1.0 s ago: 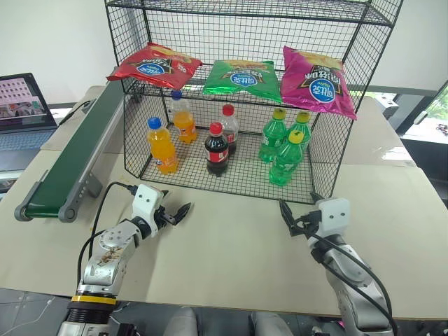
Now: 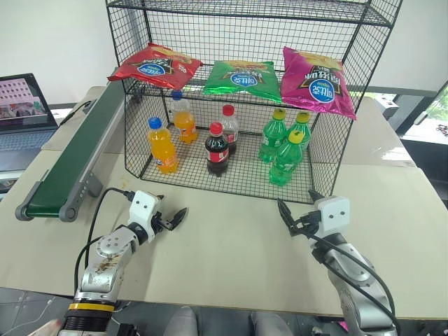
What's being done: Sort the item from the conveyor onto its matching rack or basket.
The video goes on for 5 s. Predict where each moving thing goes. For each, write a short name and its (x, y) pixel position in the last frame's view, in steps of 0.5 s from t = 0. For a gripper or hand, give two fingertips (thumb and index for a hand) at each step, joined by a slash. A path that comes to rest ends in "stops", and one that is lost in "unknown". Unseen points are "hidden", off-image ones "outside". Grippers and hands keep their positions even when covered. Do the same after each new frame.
red chip bag: (155, 66) (144, 69) (130, 73) (115, 76) (100, 99) (89, 118) (76, 138) (64, 162) (52, 186) (44, 204) (73, 95)
left gripper: (165, 195)/(188, 207) (163, 193)/(186, 205) (161, 192)/(184, 204) (159, 191)/(183, 203) (136, 189)/(160, 191) (31, 200)/(40, 223) (26, 201)/(38, 224) (25, 205)/(35, 224) (25, 209)/(31, 222) (24, 210)/(27, 218) (74, 80)/(76, 88)
right gripper: (277, 198)/(309, 190) (276, 198)/(307, 189) (274, 197)/(305, 187) (273, 195)/(304, 186) (253, 192)/(280, 174) (211, 204)/(223, 168) (202, 211)/(206, 167) (201, 210)/(206, 166) (200, 209)/(206, 165) (199, 207)/(205, 165) (222, 166)/(245, 132)
human hand: (57, 320)/(62, 324) outside outside (97, 77)/(104, 83) outside outside outside outside outside outside outside

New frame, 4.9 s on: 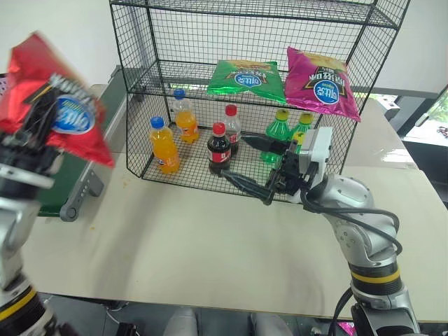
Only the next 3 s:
red chip bag: (52, 102) (158, 66) (165, 81) (171, 73) (177, 69) (175, 71) (173, 73)
left gripper: (55, 88)/(57, 96) (148, 48)/(150, 55) (155, 72)/(156, 78) (158, 69)/(160, 74) (161, 82)/(170, 90) (161, 132)/(177, 140) (160, 182)/(184, 191)
right gripper: (221, 171)/(241, 137) (230, 145)/(262, 112) (237, 146)/(272, 116) (235, 124)/(275, 89) (238, 128)/(277, 94) (247, 158)/(281, 132) (255, 189)/(285, 170)

